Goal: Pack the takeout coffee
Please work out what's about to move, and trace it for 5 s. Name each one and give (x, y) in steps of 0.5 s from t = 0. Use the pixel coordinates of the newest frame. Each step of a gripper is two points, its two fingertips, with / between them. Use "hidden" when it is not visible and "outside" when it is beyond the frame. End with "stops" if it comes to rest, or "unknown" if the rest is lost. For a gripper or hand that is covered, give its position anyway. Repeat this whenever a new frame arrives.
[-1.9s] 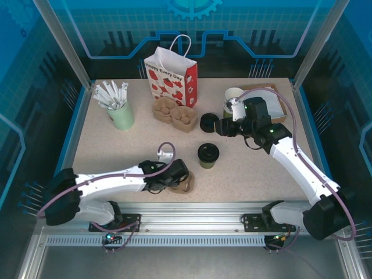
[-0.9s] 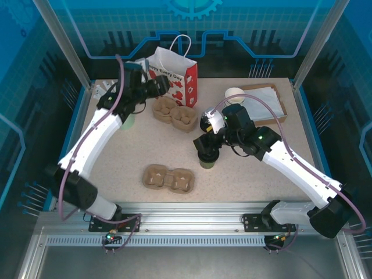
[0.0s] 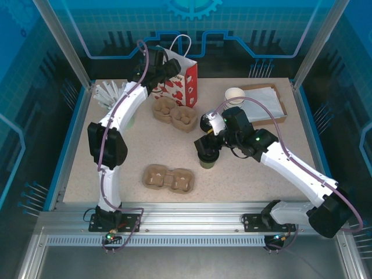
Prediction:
red and white paper bag: (173, 78) (172, 78) (173, 67) (173, 56) (166, 86) (158, 115) (148, 129) (142, 132) (145, 131) (154, 130) (166, 127)
stack of brown pulp cup carriers: (175, 114) (175, 114) (175, 114) (175, 114) (175, 114) (175, 114) (175, 114) (174, 113) (171, 110) (170, 107) (170, 106)
robot's left gripper: (166, 72)/(176, 67) (169, 72)/(173, 70) (168, 67)/(169, 67) (161, 47)/(161, 47) (146, 51)/(147, 51) (141, 107)/(141, 107) (135, 113)/(135, 114) (129, 118)/(129, 119) (130, 116)/(130, 116) (142, 113)/(142, 113) (154, 107)/(155, 107)
robot's right gripper: (196, 142)/(209, 133) (197, 143)/(210, 135) (197, 143)/(210, 134) (201, 141)/(214, 132) (217, 127)/(232, 117) (216, 135)/(230, 126) (195, 133)/(210, 127) (186, 132)/(198, 126) (183, 125)/(194, 120) (186, 113)/(197, 109) (199, 99)/(212, 95)

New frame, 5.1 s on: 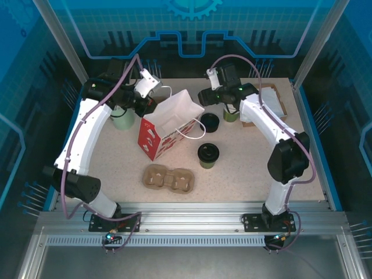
brown pulp cup carrier: (169, 179) (169, 179) (169, 179) (169, 179) (169, 179) (169, 179) (169, 179) (169, 179) (168, 180) (168, 180) (166, 163)
robot's left gripper: (155, 106)/(156, 106) (154, 102)/(156, 103) (137, 95)/(149, 100) (153, 157)/(158, 170) (169, 174)/(168, 186) (171, 174)/(170, 183) (171, 176)/(169, 184) (170, 176)/(168, 184) (170, 177)/(168, 185) (170, 177)/(169, 184) (173, 173)/(172, 179)
robot's right gripper: (202, 97)/(216, 93) (209, 102)/(223, 96) (216, 112)/(232, 105) (212, 129)/(228, 122) (215, 131)/(231, 124) (217, 134)/(233, 127) stops

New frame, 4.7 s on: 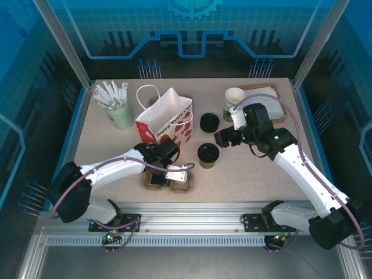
brown pulp cup carrier: (167, 180) (166, 152) (164, 124) (163, 96) (163, 99) (164, 102) (164, 102) (164, 102) (164, 102) (165, 100) (167, 101)
robot's left gripper: (169, 177)/(168, 183) (179, 163)/(179, 169) (185, 122)/(188, 128) (160, 94)/(164, 97) (159, 101)/(163, 104) (162, 99)/(166, 102) (161, 99)/(166, 102) (162, 99)/(166, 101) (161, 99)/(165, 101) (163, 96)/(167, 99) (164, 98)/(169, 100)
robot's right gripper: (217, 135)/(233, 128) (223, 126)/(240, 120) (225, 123)/(242, 117) (224, 125)/(240, 118) (223, 125)/(239, 119) (214, 116)/(229, 110) (193, 98)/(203, 96) (186, 96)/(194, 95) (185, 96)/(192, 95) (187, 95)/(193, 95) (187, 94)/(193, 94)

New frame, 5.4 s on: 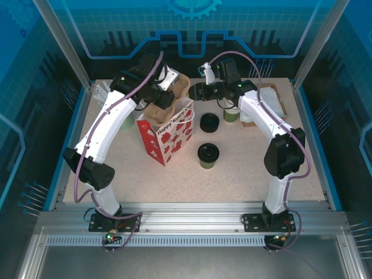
brown pulp cup carrier: (167, 100) (167, 98) (166, 98) (167, 96) (165, 100) (163, 105) (162, 110) (162, 113) (161, 115) stops
robot's left gripper: (166, 97)/(170, 100) (166, 96)/(170, 99) (165, 96)/(169, 98) (166, 95)/(170, 97) (164, 100)/(168, 102) (161, 103)/(165, 105) (160, 108)/(164, 110) (160, 109)/(164, 111) (160, 112)/(164, 114) stops

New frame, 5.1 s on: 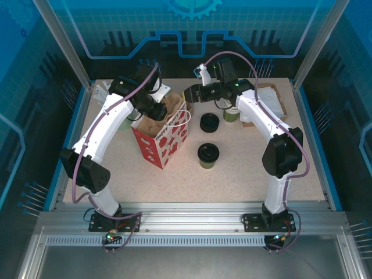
brown pulp cup carrier: (160, 117) (159, 118) (158, 120) (158, 121) (158, 122) (158, 125) (158, 128) (159, 136) (161, 145) (163, 148) (163, 148)
robot's left gripper: (158, 114)/(162, 116) (158, 114)/(162, 116) (156, 116)/(160, 118) (156, 118)/(160, 120) (155, 118)/(159, 120) (155, 120)/(159, 122) (157, 124)/(161, 125) (161, 132)/(165, 133) (163, 143)/(167, 144) (166, 148)/(171, 149) (164, 147)/(174, 151)
robot's right gripper: (183, 97)/(190, 96) (182, 101)/(189, 99) (183, 99)/(189, 98) (183, 99)/(189, 98) (183, 98)/(189, 97) (181, 98)/(189, 96) (183, 92)/(194, 89) (195, 100)/(209, 96) (200, 107)/(214, 103) stops

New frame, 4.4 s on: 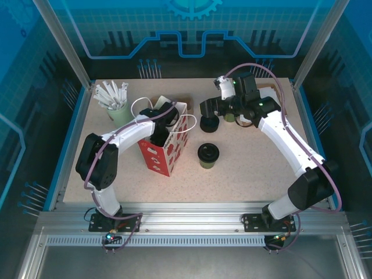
robot's left gripper: (166, 146)/(170, 147) (165, 148)/(173, 150) (163, 145)/(177, 150) (163, 137)/(178, 142) (166, 107)/(181, 112) (162, 114)/(177, 122) (168, 134)/(175, 140) (167, 134)/(170, 137) (163, 128)/(166, 131) (158, 123)/(170, 134) (160, 127)/(173, 135)
robot's right gripper: (201, 107)/(215, 104) (201, 108)/(215, 104) (201, 108)/(215, 104) (201, 109)/(215, 106) (203, 108)/(217, 104) (213, 116)/(228, 112) (213, 121)/(227, 118) (212, 122)/(227, 118) (212, 122)/(227, 119) (208, 143)/(220, 141) (206, 149)/(214, 149)

